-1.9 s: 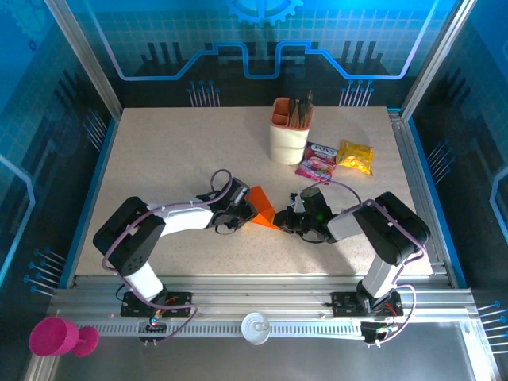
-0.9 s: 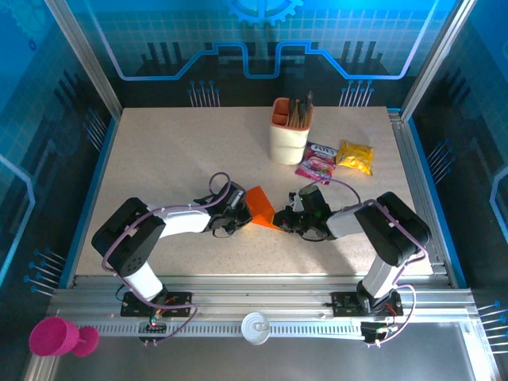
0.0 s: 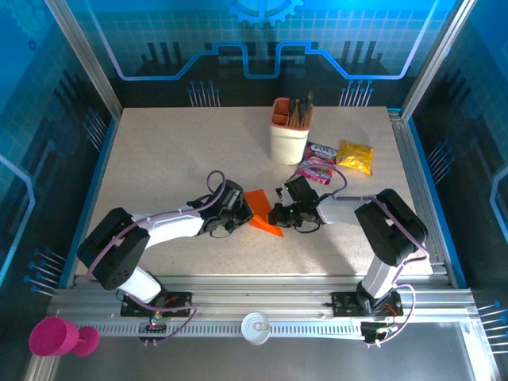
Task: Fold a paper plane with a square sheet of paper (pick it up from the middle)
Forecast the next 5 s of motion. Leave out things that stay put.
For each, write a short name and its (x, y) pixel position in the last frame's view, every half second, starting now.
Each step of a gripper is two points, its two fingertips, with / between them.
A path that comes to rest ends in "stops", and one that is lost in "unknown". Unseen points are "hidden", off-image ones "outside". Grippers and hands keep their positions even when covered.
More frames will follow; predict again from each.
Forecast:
robot's left gripper: (250, 215)/(250, 215) (249, 217)/(249, 217) (249, 215)/(249, 215) (249, 215)/(249, 215) (248, 217)/(248, 217) (247, 218)/(247, 218) (247, 218)/(247, 218) (244, 211)/(250, 207) (254, 212)/(254, 212) (264, 217)/(264, 217) (267, 213)/(267, 213)
robot's right gripper: (269, 222)/(269, 222) (262, 220)/(270, 218) (261, 228)/(271, 222) (264, 229)/(270, 225) (268, 232)/(272, 229) stops

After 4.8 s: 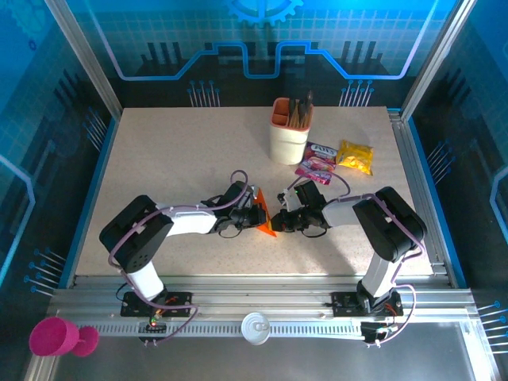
robot's left gripper: (265, 218)/(265, 218) (267, 210)/(267, 210) (263, 204)/(263, 204) stops
robot's right gripper: (271, 229)/(271, 229) (271, 230)/(271, 230) (271, 230)/(271, 230) (271, 230)/(271, 230) (268, 227)/(272, 228) (269, 217)/(270, 217) (258, 217)/(258, 217) (261, 222)/(261, 222) (267, 229)/(267, 229) (269, 231)/(269, 231) (275, 237)/(275, 237)

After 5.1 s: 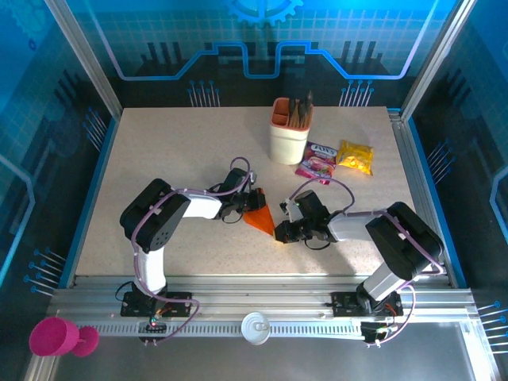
orange folded paper: (256, 210) (256, 210) (256, 210) (255, 210) (255, 210) (255, 210) (255, 210) (255, 210) (254, 210) (247, 202) (239, 194)
robot's left gripper: (263, 202)/(263, 202) (262, 201)/(262, 201) (262, 201)/(262, 201) (258, 201)/(260, 200) (264, 209)/(264, 209) (264, 217)/(264, 217) (261, 213)/(261, 213) (253, 207)/(253, 206) (245, 200)/(245, 200) (207, 178)/(207, 178) (217, 179)/(217, 179)
robot's right gripper: (276, 237)/(276, 237) (284, 239)/(284, 239) (268, 224)/(268, 224) (270, 227)/(270, 227) (269, 227)/(269, 227) (269, 227)/(269, 227) (269, 227)/(269, 228) (270, 229)/(270, 229) (270, 229)/(270, 229) (269, 229)/(270, 229) (274, 227)/(274, 227)

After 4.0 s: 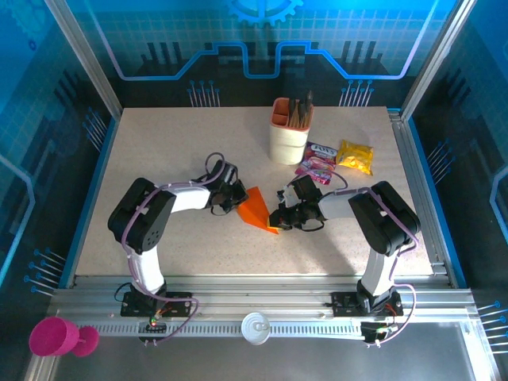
orange folded paper: (254, 210) (246, 202) (239, 194) (231, 186) (245, 199) (257, 221) (253, 221) (250, 218) stops
robot's left gripper: (244, 198)/(244, 198) (207, 178)/(207, 178) (218, 179)/(218, 179) (223, 180)/(223, 180) (243, 196)/(243, 196) (254, 213)/(254, 213) (244, 212)/(245, 212) (235, 206)/(236, 206) (224, 202)/(224, 202) (216, 194)/(217, 193) (248, 206)/(248, 205)

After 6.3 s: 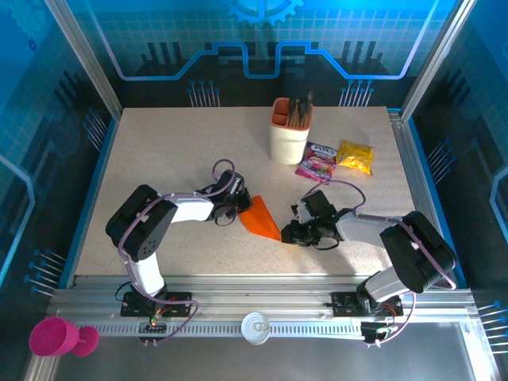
orange folded paper: (256, 218) (256, 218) (262, 214) (290, 181) (303, 176) (298, 200) (294, 214) (294, 214) (294, 214) (289, 213) (276, 213)
robot's left gripper: (248, 203)/(248, 203) (248, 203)/(248, 203) (248, 202)/(248, 202) (218, 187)/(223, 182) (203, 202)/(209, 196) (200, 204)/(207, 198) (208, 205)/(217, 198) (278, 216)/(288, 214) (296, 224)/(303, 223) (287, 222)/(293, 221) (268, 218)/(272, 218)
robot's right gripper: (282, 240)/(287, 241) (274, 236)/(280, 237) (273, 232)/(274, 232) (298, 190)/(299, 190) (329, 199)/(329, 199) (287, 239)/(295, 229) (279, 207)/(307, 201) (322, 196)/(344, 209) (321, 209)/(339, 222) (312, 216)/(324, 224) (297, 220)/(307, 226)

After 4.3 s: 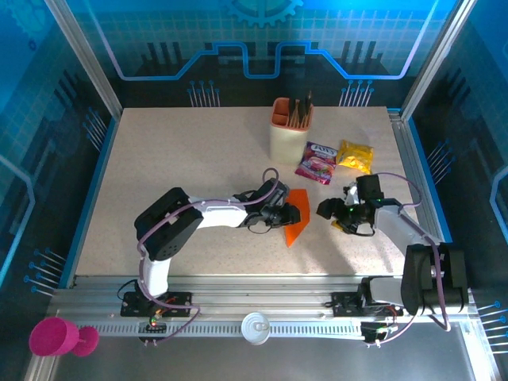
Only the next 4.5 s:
orange folded paper: (294, 214) (280, 212) (274, 217) stops
robot's left gripper: (292, 221)/(298, 219) (276, 219)/(281, 218) (267, 223)/(269, 224) (265, 225)/(267, 225) stops
robot's right gripper: (318, 213)/(331, 223) (304, 220)/(315, 226) (288, 217)/(298, 222) (282, 219)/(290, 224) (281, 220)/(286, 223) (280, 219)/(284, 222) (281, 222)/(283, 223) (281, 220)/(289, 225) (282, 214)/(282, 214) (277, 224)/(277, 225)

